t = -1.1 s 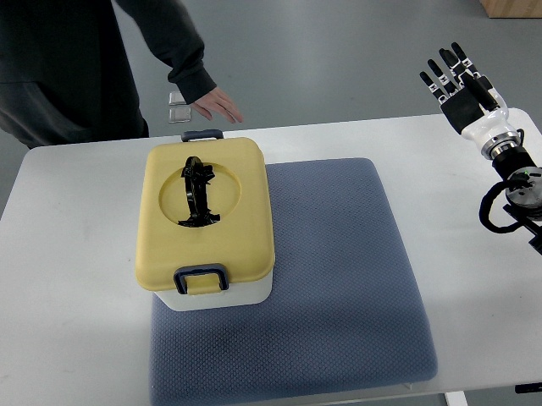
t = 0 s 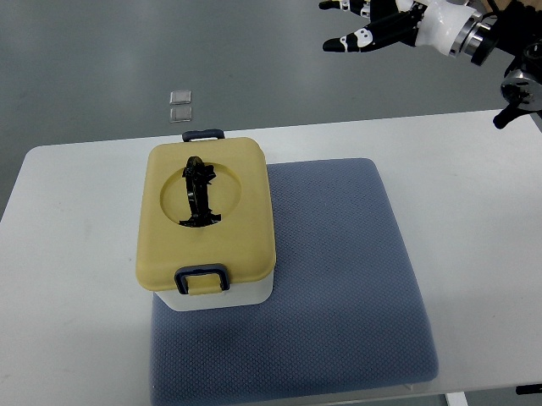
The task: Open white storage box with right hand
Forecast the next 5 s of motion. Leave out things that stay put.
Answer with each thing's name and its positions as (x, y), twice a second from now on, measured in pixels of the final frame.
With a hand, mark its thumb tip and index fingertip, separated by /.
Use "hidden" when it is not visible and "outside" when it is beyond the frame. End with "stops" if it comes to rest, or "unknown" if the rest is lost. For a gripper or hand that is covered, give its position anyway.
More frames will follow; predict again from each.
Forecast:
yellow box lid with black handle: (206, 212) (206, 212) (206, 212) (206, 212) (206, 212) (213, 206) (252, 172) (293, 152) (345, 185) (356, 222) (351, 226)
right robot hand: (324, 47)/(320, 5) (280, 131)/(212, 60) (245, 175)/(174, 119) (218, 181)/(153, 122) (205, 190)/(142, 134) (205, 183)/(146, 141) (253, 144)/(208, 118) (301, 121)/(270, 107) (354, 159)/(329, 146) (365, 200)/(343, 188) (369, 203)/(325, 155)

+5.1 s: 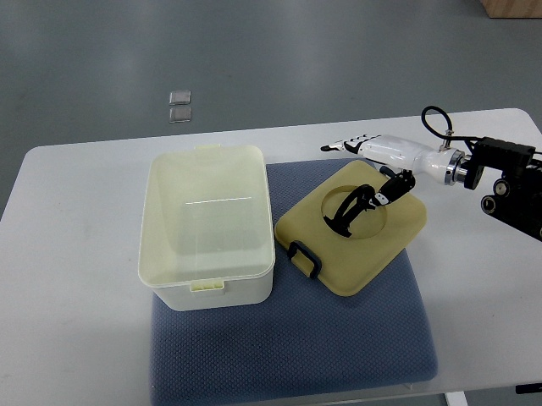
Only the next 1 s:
right robot hand: (370, 204)/(322, 149) (398, 154)/(362, 112) (425, 103)/(403, 75)

